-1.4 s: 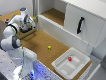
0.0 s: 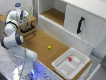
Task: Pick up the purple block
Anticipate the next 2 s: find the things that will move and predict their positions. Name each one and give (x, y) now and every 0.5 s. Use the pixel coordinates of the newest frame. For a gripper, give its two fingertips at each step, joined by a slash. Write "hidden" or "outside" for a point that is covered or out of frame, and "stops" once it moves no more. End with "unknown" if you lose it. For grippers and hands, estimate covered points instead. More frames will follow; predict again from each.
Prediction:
gripper: (27, 20)/(21, 18) (25, 19)/(20, 18) (25, 19)/(19, 17) (25, 19)/(20, 17) (23, 18)/(21, 18)

